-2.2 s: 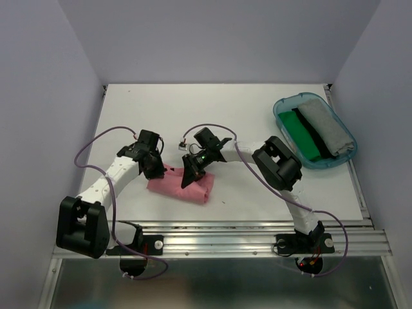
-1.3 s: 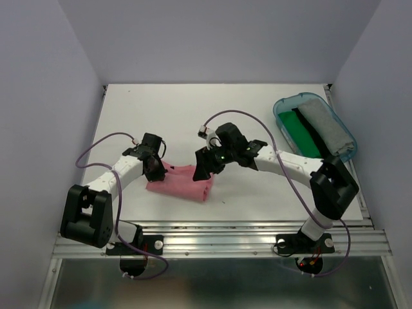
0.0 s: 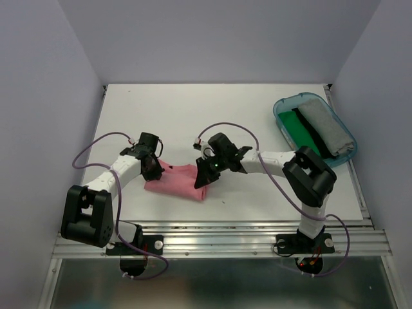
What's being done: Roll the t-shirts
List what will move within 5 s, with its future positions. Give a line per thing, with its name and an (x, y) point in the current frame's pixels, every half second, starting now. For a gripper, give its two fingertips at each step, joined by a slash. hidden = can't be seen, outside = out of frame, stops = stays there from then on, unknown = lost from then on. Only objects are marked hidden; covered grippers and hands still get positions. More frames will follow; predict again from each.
robot's left gripper: (158, 177)/(158, 177) (158, 177)/(158, 177) (157, 176)/(157, 176) (157, 176)/(157, 176) (157, 167)/(157, 167) (141, 145)/(141, 145) (115, 140)/(115, 140) (115, 141)/(115, 141) (116, 142)/(116, 142) stops
robot's right gripper: (194, 188)/(195, 188) (196, 189)/(199, 188) (200, 175)/(206, 172) (197, 186)/(197, 186) (199, 186)/(199, 186) (182, 182)/(187, 176) (171, 199)/(177, 185) (173, 195)/(177, 184) (174, 183)/(175, 182) stops

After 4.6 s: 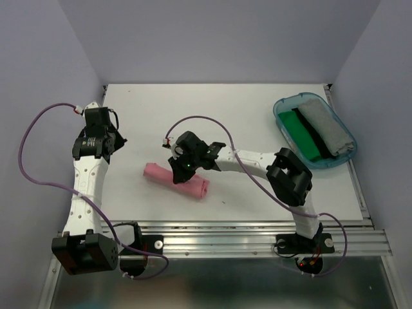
robot's left gripper: (118, 143)/(118, 143) (119, 143)/(119, 143) (128, 151)/(128, 151) (152, 163)/(152, 163) (158, 167)/(158, 167) (157, 169)/(157, 169) (157, 169)/(157, 169) (156, 169)/(156, 169) (156, 170)/(156, 170) (148, 154)/(148, 154) (149, 161)/(149, 161)
robot's right gripper: (174, 183)/(174, 182) (173, 185)/(173, 185) (173, 186)/(173, 186) (175, 180)/(176, 181) (176, 181)/(177, 181) (179, 164)/(186, 161) (184, 182)/(184, 182) (188, 185)/(188, 185) (194, 190)/(194, 190) (197, 193)/(197, 193) (202, 184)/(202, 184)

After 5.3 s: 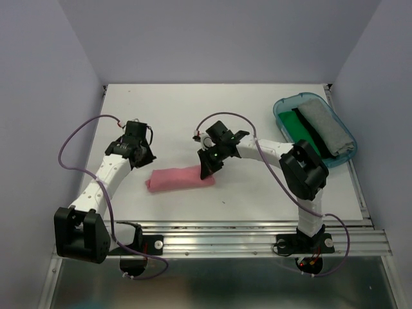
blue plastic bin: (315, 131) (315, 131) (315, 131) (315, 131) (315, 131) (315, 131) (315, 131) (315, 131) (300, 125) (278, 121) (272, 118)
rolled grey t-shirt: (326, 127) (326, 127) (326, 127) (326, 127) (326, 127) (326, 127) (326, 127) (326, 127) (310, 119) (286, 112) (278, 109)
rolled green t-shirt: (300, 135) (300, 135) (300, 135) (300, 135) (300, 135) (300, 135) (300, 135) (300, 135) (286, 130) (269, 129) (264, 127)
robot's left gripper: (149, 161)/(149, 161) (142, 154)/(142, 154) (143, 155)/(143, 155) (157, 166)/(157, 166) (159, 181)/(159, 181) (151, 161)/(151, 161) (142, 152)/(150, 148) stops
robot's right gripper: (200, 179)/(200, 179) (179, 172)/(179, 172) (179, 176)/(179, 176) (178, 163)/(178, 163) (197, 174)/(197, 174) (202, 154)/(204, 153) (266, 110)/(282, 115) (268, 100)/(282, 106) (244, 100)/(257, 104) (221, 120)/(234, 121) (225, 115)/(240, 115)

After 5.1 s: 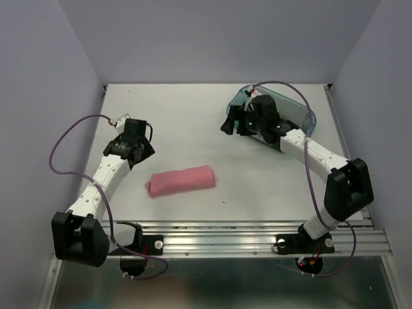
pink t-shirt: (180, 181) (180, 181) (180, 181) (183, 180) (195, 180) (198, 180) stops
robot's left gripper: (140, 157)/(148, 152) (136, 162)/(144, 157) (136, 163)/(144, 157) (139, 162)/(146, 157) (154, 174)/(170, 164) (162, 186)/(175, 175) (166, 187)/(176, 179) (164, 188)/(179, 177) (164, 183)/(179, 172) (164, 190)/(179, 178) (170, 186)/(180, 178)
robot's right gripper: (220, 130)/(235, 130) (204, 173)/(217, 176) (202, 179)/(210, 182) (208, 180)/(208, 180) (222, 182)/(222, 182) stops

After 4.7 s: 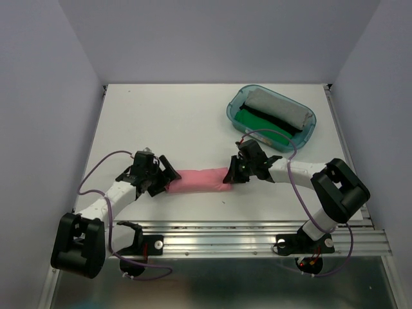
pink t-shirt: (198, 180) (200, 181) (201, 181) (202, 180) (201, 180) (202, 173) (208, 149) (234, 123) (258, 114) (263, 120) (265, 124)
robot's left gripper: (165, 188)/(180, 177) (174, 184)/(179, 180) (177, 181)/(177, 181) (177, 179)/(177, 179) (177, 177)/(177, 177) (178, 172)/(178, 172) (180, 140)/(180, 140) (209, 103)/(209, 103) (237, 97)/(237, 97) (243, 108)/(243, 108) (246, 110)/(246, 110)
robot's right gripper: (225, 182)/(225, 182) (224, 181)/(225, 181) (219, 176)/(234, 178) (221, 182)/(233, 187) (222, 183)/(226, 186) (225, 181)/(225, 181) (227, 161)/(227, 161) (259, 132)/(259, 132) (282, 127)/(282, 127) (286, 134)/(286, 134) (287, 139)/(287, 139)

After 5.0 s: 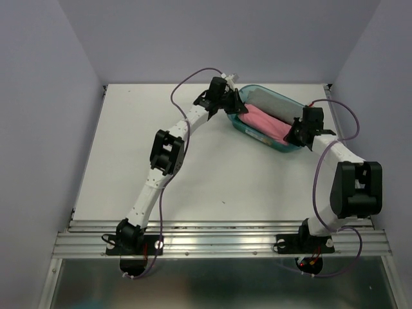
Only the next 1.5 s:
robot's left gripper: (246, 110)/(246, 110) (246, 111)/(247, 111) (236, 102)/(247, 101) (230, 85)/(242, 85)
robot's right gripper: (287, 139)/(287, 139) (285, 138)/(292, 141) (289, 131)/(305, 139) (303, 121)/(323, 131)

